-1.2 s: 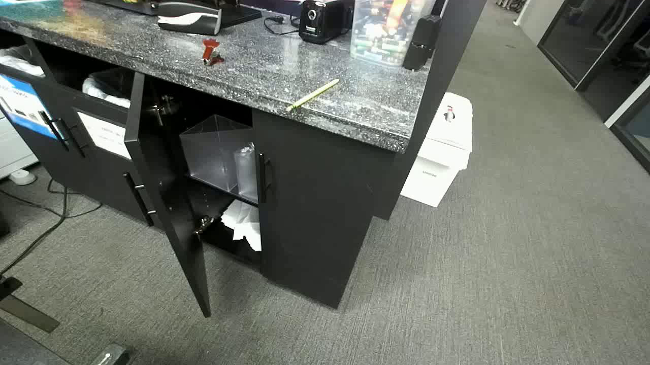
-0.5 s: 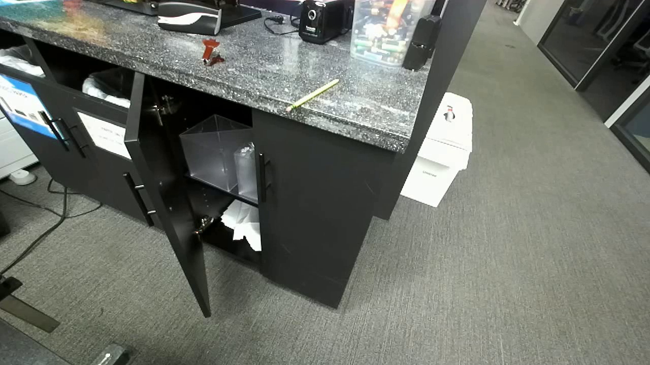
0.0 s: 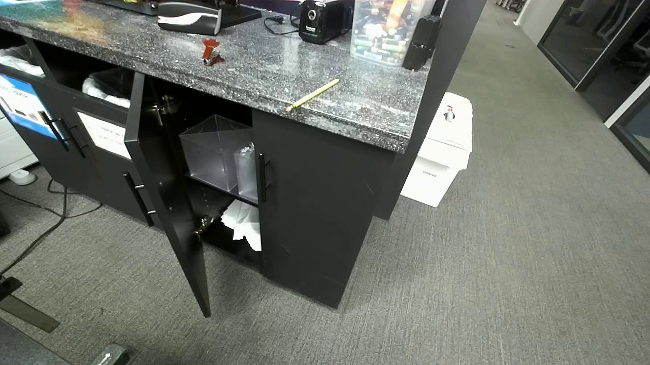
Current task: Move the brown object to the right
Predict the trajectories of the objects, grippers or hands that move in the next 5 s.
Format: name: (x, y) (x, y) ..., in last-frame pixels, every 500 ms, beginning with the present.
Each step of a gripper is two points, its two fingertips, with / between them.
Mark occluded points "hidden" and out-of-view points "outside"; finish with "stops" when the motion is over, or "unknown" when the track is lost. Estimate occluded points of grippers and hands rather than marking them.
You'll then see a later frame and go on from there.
brown staple remover: (211, 53) (211, 53) (211, 53) (211, 53) (211, 53) (211, 53) (210, 53) (208, 24) (240, 16) (304, 35) (368, 53)
gripper: outside outside outside outside (243, 36)/(200, 23) (230, 63)/(194, 53) (228, 60)/(205, 54) (226, 48)/(216, 45) outside outside (397, 51)/(388, 43)

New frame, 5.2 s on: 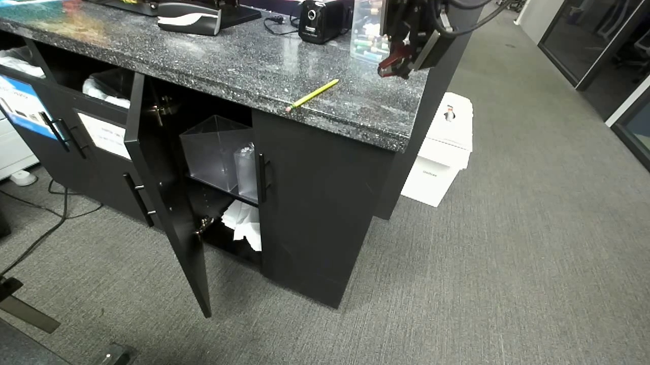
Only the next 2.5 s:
brown staple remover: (394, 61) (388, 71) (382, 80) (376, 90) (372, 100) (369, 108)
gripper: (400, 78)/(392, 70) (392, 102)/(385, 93) (389, 98)/(383, 90) (380, 105)/(374, 97) (376, 114)/(371, 107) (376, 122)/(367, 106)

